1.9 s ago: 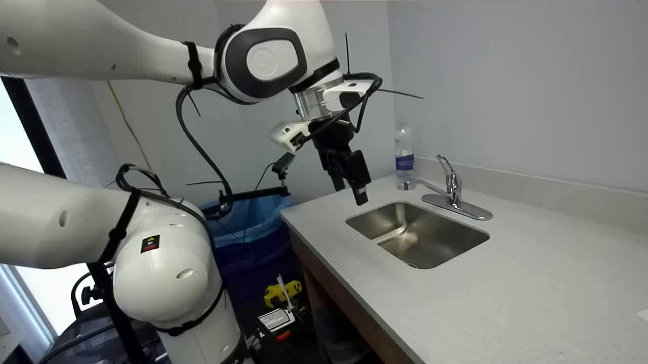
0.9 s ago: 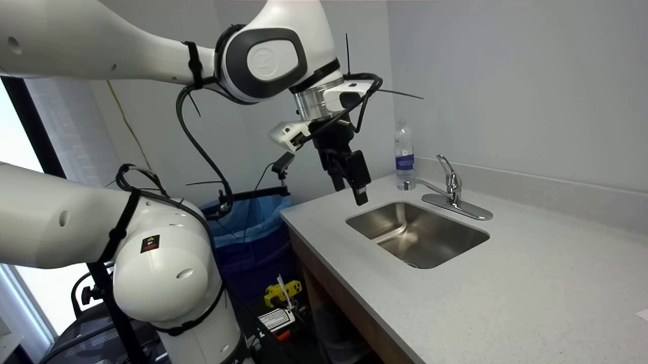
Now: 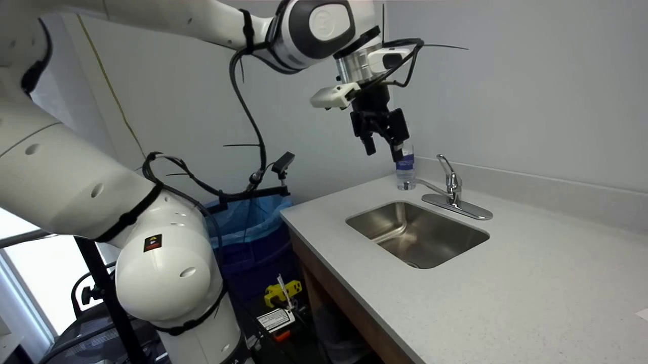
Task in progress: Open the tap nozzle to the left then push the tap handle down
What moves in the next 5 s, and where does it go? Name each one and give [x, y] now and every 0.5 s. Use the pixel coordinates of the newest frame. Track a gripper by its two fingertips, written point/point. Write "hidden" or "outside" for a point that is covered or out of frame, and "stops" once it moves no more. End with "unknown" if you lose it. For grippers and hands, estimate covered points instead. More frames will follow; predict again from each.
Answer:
gripper: [398, 160]/[373, 155] [419, 153]/[393, 149] [419, 154]/[393, 149] [423, 172]/[397, 166] [439, 187]/[414, 179] [448, 194]/[424, 186] [444, 196]/[421, 188] [440, 195]/[418, 187] [430, 190]/[409, 183] [426, 187]/[405, 181] [424, 182]/[404, 178]

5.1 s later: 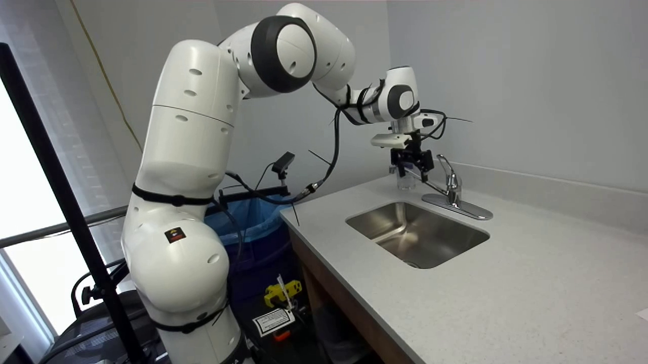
gripper: [424, 181]/[404, 177] [426, 177]/[406, 174] [427, 174]/[408, 172] [428, 173]/[408, 173] [430, 175]/[410, 174] [433, 178]/[413, 177] [432, 178]/[410, 177] [429, 164]/[406, 163] [435, 142]/[412, 142] [438, 140]/[415, 139] [442, 144]/[418, 143]

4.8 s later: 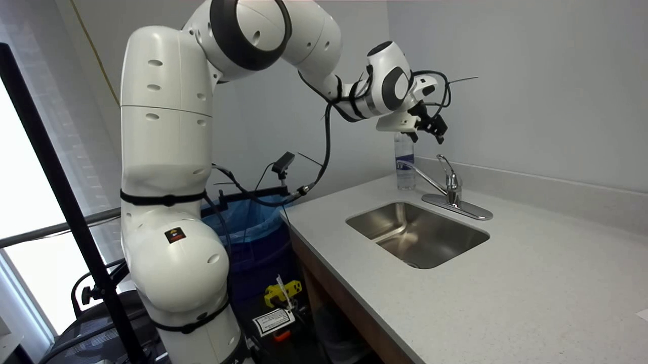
gripper: [440, 142]/[417, 140] [443, 149]/[419, 148] [441, 155]/[418, 153] [439, 152]/[416, 150] [439, 148]/[417, 146] [442, 150]/[419, 148] [439, 159]/[417, 157] [433, 173]/[411, 168] [436, 172]/[413, 168] [430, 171]/[407, 167] [421, 158]/[397, 154]

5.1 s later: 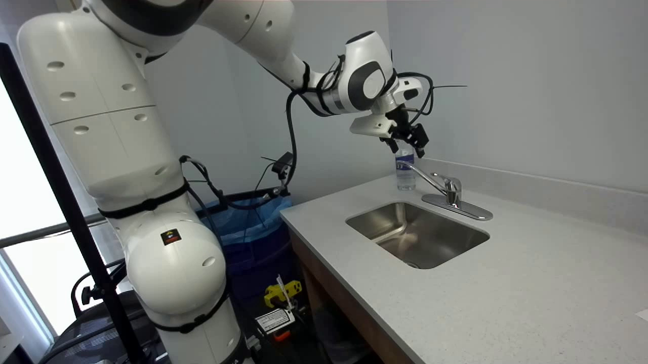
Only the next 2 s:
gripper: [421, 155]/[397, 151] [420, 138]/[395, 135] [417, 132]/[391, 130] stops

